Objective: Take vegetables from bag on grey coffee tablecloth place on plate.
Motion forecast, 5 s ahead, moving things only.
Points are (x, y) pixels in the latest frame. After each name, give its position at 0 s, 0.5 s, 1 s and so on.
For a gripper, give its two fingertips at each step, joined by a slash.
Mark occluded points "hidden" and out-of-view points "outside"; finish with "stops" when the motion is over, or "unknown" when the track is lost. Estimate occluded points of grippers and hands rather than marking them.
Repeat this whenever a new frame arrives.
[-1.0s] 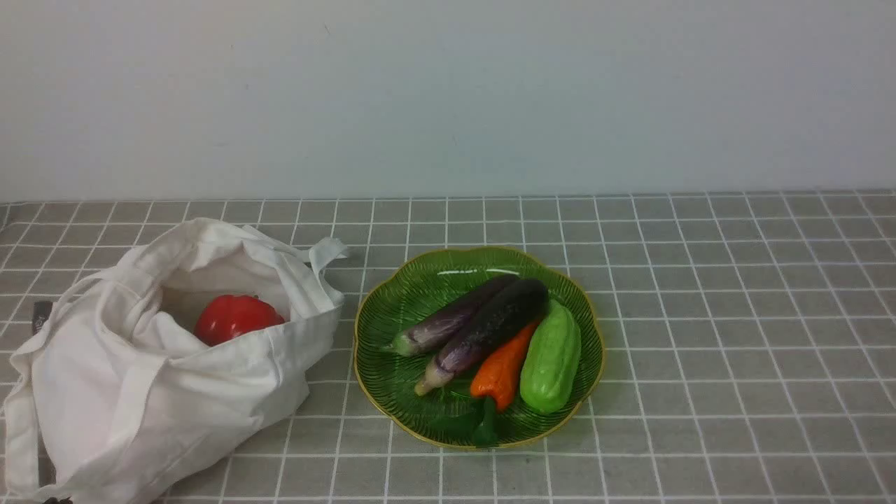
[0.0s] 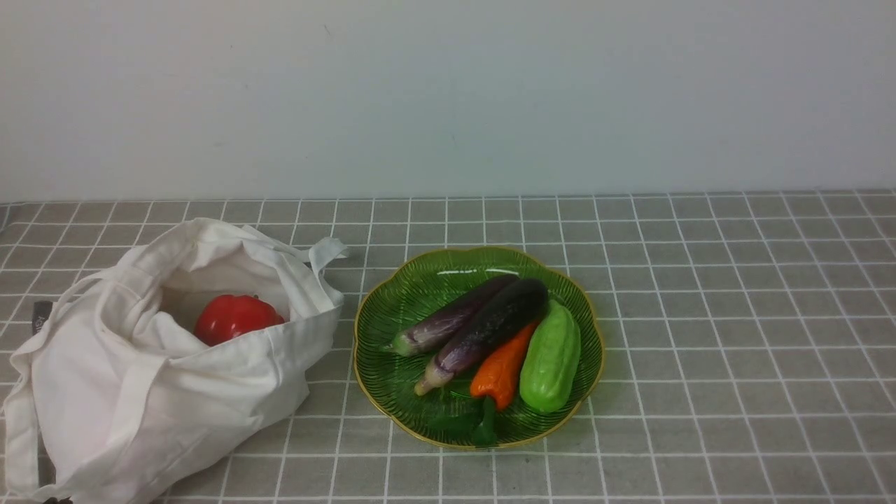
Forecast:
red bell pepper: (238, 326) (238, 326) (238, 326) (238, 326) (238, 326) (238, 326) (227, 330) (217, 333) (211, 231) (424, 287) (414, 299)
robot's left gripper: outside (79, 469)/(79, 469) outside (139, 261)/(139, 261) (221, 267)/(225, 268) (199, 278)/(256, 298) (205, 308)/(265, 324) (197, 320)/(254, 332) (181, 193)/(250, 203) (403, 235)/(460, 263) (398, 267)/(447, 300)

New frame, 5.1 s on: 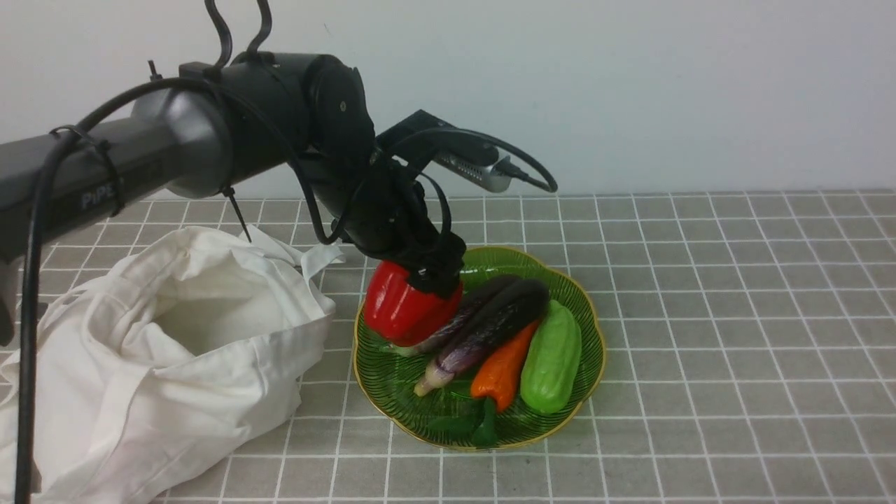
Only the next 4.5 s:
red bell pepper: (412, 301) (425, 291) (438, 290) stops
robot's left gripper: (400, 260)/(450, 292) (396, 211)/(453, 247) (382, 194)/(427, 217) (281, 41)/(281, 41) (106, 254)/(106, 254) (17, 362)/(17, 362) (50, 490)/(50, 490) outside stops

